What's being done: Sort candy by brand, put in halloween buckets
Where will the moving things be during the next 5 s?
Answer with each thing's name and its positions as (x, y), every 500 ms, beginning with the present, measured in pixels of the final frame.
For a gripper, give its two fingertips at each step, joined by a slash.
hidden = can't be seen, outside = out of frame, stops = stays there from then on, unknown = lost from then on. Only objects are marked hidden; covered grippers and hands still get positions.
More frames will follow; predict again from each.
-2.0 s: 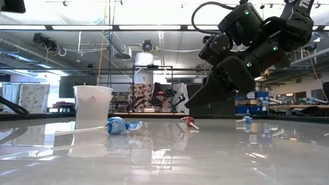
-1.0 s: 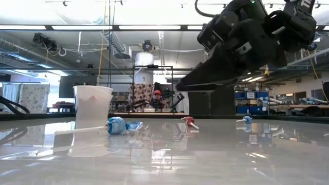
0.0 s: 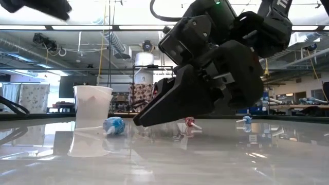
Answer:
blue wrapped lollipop: (109, 127) (109, 127) (113, 127) (116, 128) (84, 90) (25, 22) hidden hidden hidden hidden hidden
robot's left gripper: (70, 16)/(72, 8) (102, 66)/(98, 65) (115, 119)/(107, 123) (110, 138)/(106, 140) (84, 106)/(83, 106) outside outside outside outside outside outside
robot's right gripper: (147, 121)/(139, 122) (139, 123)/(137, 121) (149, 134)/(145, 132) (149, 135)/(145, 132) (151, 133)/(148, 130) (151, 133)/(148, 130) (150, 132)/(147, 130) (147, 129)/(145, 127) (147, 99)/(149, 96) (158, 81)/(159, 81) (171, 91)/(172, 90)

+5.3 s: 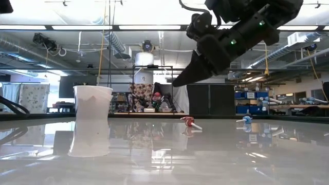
blue wrapped lollipop: (246, 120) (246, 120) (246, 120) (246, 120) (246, 120) (246, 120) (245, 120) (234, 113) (198, 87) (192, 81) (182, 73)
robot's left gripper: outside (51, 18)/(50, 14) (97, 32)/(98, 29) (125, 63)/(128, 57) (138, 88)/(142, 84) (155, 104)/(160, 101) (155, 105)/(159, 105) (159, 97)/(164, 95) (164, 82)/(171, 79) (173, 63)/(177, 58) (175, 58)/(175, 57)
robot's right gripper: (174, 86)/(176, 86) (178, 86)/(179, 88) (186, 79)/(187, 83) (205, 101)/(206, 101) (235, 116)/(235, 113) (251, 120)/(242, 115) (254, 128)/(247, 125) (247, 124)/(244, 123) (194, 85)/(193, 87) (189, 78)/(188, 81) (187, 76)/(187, 79)

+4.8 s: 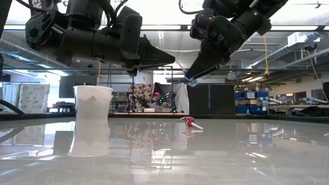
blue wrapped lollipop: (189, 77) (173, 67) (157, 58) (144, 51) hidden hidden hidden hidden hidden hidden hidden
red wrapped lollipop: (190, 122) (190, 122) (190, 122) (189, 122) (184, 122) (179, 122) (171, 119) (142, 67) (128, 22) (127, 29) (105, 32)
robot's left gripper: (174, 60)/(175, 59) (174, 58)/(176, 55) (175, 51)/(175, 51) (126, 16)/(126, 16) outside outside outside outside (96, 0)/outside (126, 20)/(123, 16) (118, 33)/(118, 33)
robot's right gripper: (188, 77)/(187, 80) (187, 76)/(187, 79) (186, 77)/(186, 80) (189, 100)/(188, 101) (188, 117)/(194, 118) (191, 130)/(193, 130) (183, 123)/(183, 123) (155, 80)/(155, 80) (138, 32)/(138, 32) (139, 39)/(139, 39) (140, 41)/(140, 41)

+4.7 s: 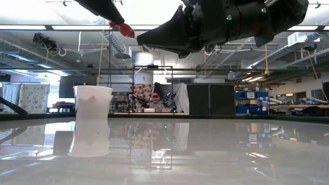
red wrapped lollipop: (127, 31) (91, 33) hidden hidden hidden hidden hidden hidden hidden hidden hidden
orange halloween bucket: hidden hidden hidden hidden hidden (5, 50) (14, 69) (18, 72) stops
robot's left gripper: (124, 23)/(122, 22) (96, 26)/(96, 26) outside outside outside outside (34, 36)/(29, 31) (23, 5)/outside (84, 6)/(83, 4) (100, 20)/(99, 18) (107, 27)/(107, 26)
robot's right gripper: (140, 40)/(140, 40) (145, 60)/(146, 62) (171, 107)/(174, 107) (172, 113)/(173, 112) (157, 83)/(158, 85) (152, 56)/(151, 62) (146, 47)/(147, 55) (144, 27)/(147, 37) outside/(176, 3) outside (234, 17)/(234, 18)

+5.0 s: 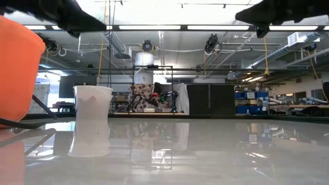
robot's left gripper: (107, 27)/(107, 26) (104, 44)/(104, 43) (97, 52)/(97, 51) (96, 50)/(96, 48) (92, 41)/(92, 40) (79, 41)/(78, 40) (81, 45)/(80, 44) stops
robot's right gripper: (234, 17)/(234, 18) (249, 30)/(249, 31) (255, 42)/(255, 43) (256, 48)/(256, 48) (257, 42)/(256, 43) stops

